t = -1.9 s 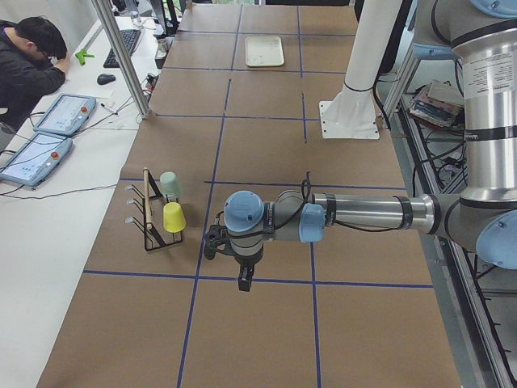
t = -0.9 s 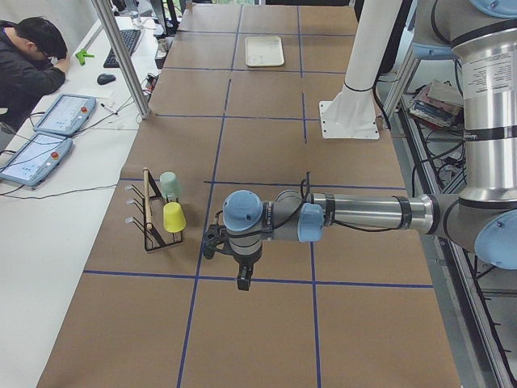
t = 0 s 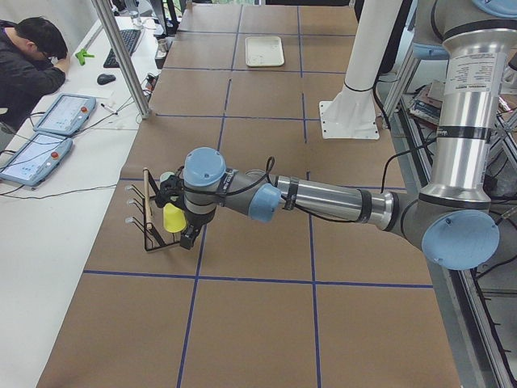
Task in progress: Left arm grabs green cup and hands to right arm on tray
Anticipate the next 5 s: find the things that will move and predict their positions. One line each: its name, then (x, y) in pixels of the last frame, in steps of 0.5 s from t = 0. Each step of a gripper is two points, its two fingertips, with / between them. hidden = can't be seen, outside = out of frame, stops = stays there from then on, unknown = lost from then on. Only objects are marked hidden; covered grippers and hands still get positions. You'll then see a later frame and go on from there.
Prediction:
robot's left gripper: (190, 244)/(205, 219) (180, 217)/(192, 193) (174, 195)/(179, 173) (173, 179)/(175, 159) (172, 177)/(173, 159) (171, 184)/(172, 167) (170, 187)/(171, 170) (169, 189)/(170, 172) (168, 190)/(168, 173) stops

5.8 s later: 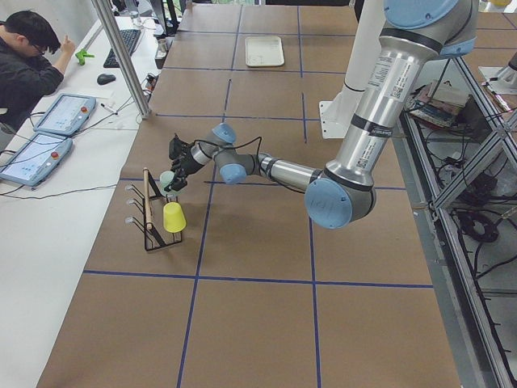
pale green cup: (169, 183) (168, 178) (167, 173) (167, 167) (170, 157) (180, 143) (202, 123) (221, 108) (234, 100) (246, 92) (253, 86)
robot's left gripper: (166, 190)/(167, 178) (163, 184)/(165, 172) (161, 178)/(163, 166) (162, 174)/(165, 162) (165, 161)/(167, 149) (178, 156)/(177, 142) (205, 134)/(203, 119) (224, 112)/(220, 97) (244, 99)/(241, 84) (254, 96)/(251, 82) (255, 93)/(252, 79)
robot's right gripper: (272, 4)/outside (272, 4)/outside (272, 4)/outside (272, 4)/outside (271, 4)/outside (265, 3)/outside (255, 8)/(256, 7) (247, 20)/(248, 22) (249, 23)/(251, 30) (257, 29)/(258, 40) (269, 36)/(269, 51)

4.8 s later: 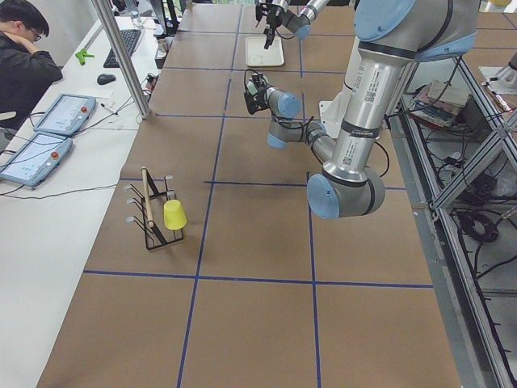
pale green cup: (253, 87) (253, 85) (252, 83) (253, 81) (256, 80) (259, 79) (260, 78) stops
robot's left gripper: (255, 94)/(252, 80) (254, 92)/(250, 78) (254, 87)/(249, 74) (256, 84)/(251, 70) (259, 86)/(254, 73) (261, 86)/(256, 73) stops
robot's right gripper: (264, 34)/(265, 48) (269, 39)/(270, 56) (266, 50)/(268, 67) (259, 54)/(261, 71) (257, 53)/(259, 70) (257, 52)/(259, 70) (256, 53)/(259, 70) (256, 55)/(259, 71) (258, 60)/(260, 72) (261, 63)/(262, 73) (263, 64)/(265, 73)

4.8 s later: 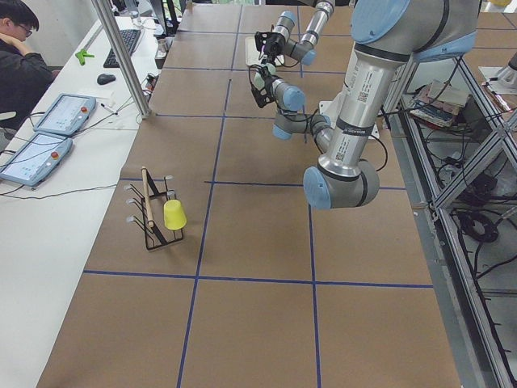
pale green cup: (263, 77) (263, 77) (263, 77) (264, 77) (264, 76) (266, 75) (259, 69) (250, 63) (247, 48) (252, 26) (258, 21)
robot's left gripper: (264, 83)/(258, 71) (264, 83)/(258, 71) (264, 84)/(258, 71) (265, 86)/(258, 70) (264, 88)/(257, 70) (255, 94)/(247, 76) (233, 103)/(225, 84) (216, 125)/(209, 105) (201, 155)/(199, 133) (201, 214)/(207, 190) (201, 253)/(211, 228)
robot's right gripper: (262, 63)/(263, 73) (264, 65)/(265, 74) (265, 68)/(265, 72) (265, 68)/(265, 70) (266, 68)/(266, 69) (266, 68)/(266, 68) (261, 70)/(261, 71) (244, 63)/(245, 64) (247, 44)/(247, 44) (252, 27)/(251, 27) (257, 17)/(257, 17)

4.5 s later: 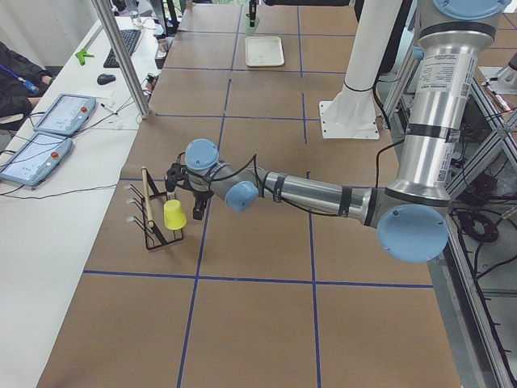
pale green cup: (251, 26) (258, 21) (265, 17) (266, 22) (265, 32) (264, 41) (262, 45) stops
robot's left gripper: (201, 211)/(207, 188) (200, 252)/(210, 226) (221, 277)/(229, 249) (224, 277)/(232, 248) (223, 274)/(230, 246) (223, 274)/(230, 245) (223, 274)/(230, 245) (223, 274)/(230, 245) (232, 282)/(238, 253) (234, 281)/(240, 252) (238, 278)/(244, 249)
robot's right gripper: (251, 28)/(251, 27) (256, 18)/(256, 17) (265, 16)/(265, 16) (267, 21)/(267, 21) (267, 34)/(267, 33) (264, 44)/(264, 43) (263, 46)/(261, 42) (260, 28)/(257, 20) (271, 10)/(269, 2) (276, 8)/outside (276, 8)/(274, 0)

